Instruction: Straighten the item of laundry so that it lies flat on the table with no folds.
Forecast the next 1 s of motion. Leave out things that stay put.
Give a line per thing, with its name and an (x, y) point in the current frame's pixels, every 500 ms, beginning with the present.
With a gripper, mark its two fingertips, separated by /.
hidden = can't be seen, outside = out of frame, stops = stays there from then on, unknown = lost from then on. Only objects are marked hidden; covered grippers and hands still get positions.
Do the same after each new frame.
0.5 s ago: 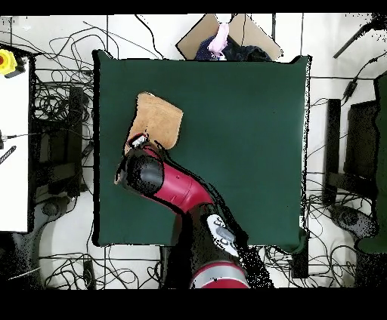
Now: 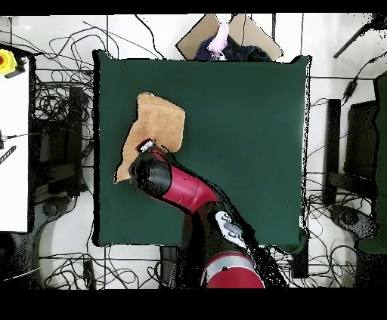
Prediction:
tan towel: (150, 136) (152, 139) (161, 148)
gripper: (154, 148)/(154, 148) (161, 156)/(161, 156) (175, 166)/(175, 166)

